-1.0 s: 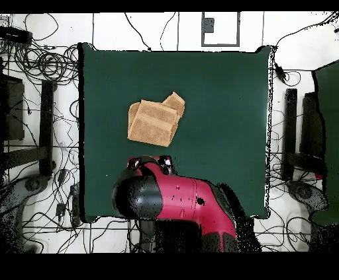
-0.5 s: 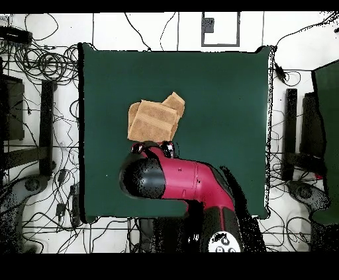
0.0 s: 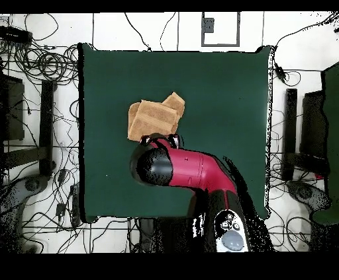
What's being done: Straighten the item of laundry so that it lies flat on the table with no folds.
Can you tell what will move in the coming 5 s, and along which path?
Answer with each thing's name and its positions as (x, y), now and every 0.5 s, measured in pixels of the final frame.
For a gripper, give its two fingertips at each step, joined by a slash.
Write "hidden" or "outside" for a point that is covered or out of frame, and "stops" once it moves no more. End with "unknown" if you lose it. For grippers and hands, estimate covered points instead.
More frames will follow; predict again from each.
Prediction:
gripper: (159, 135)/(171, 135) (166, 127)/(177, 127) (171, 123)/(182, 123) (178, 117)/(189, 119) (180, 109)/(191, 112) (169, 96)/(180, 100) (163, 99)/(173, 102) (168, 106)/(178, 110) (178, 104)/(188, 107) (182, 102)/(191, 106) (181, 101)/(190, 104)

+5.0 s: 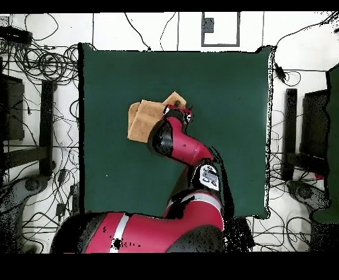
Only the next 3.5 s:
gripper: (181, 101)/(190, 104) (183, 90)/(194, 94) (185, 85)/(195, 89) (174, 89)/(185, 93) (166, 91)/(177, 94) (157, 91)/(168, 94) (156, 94)/(166, 97) (155, 95)/(166, 98)

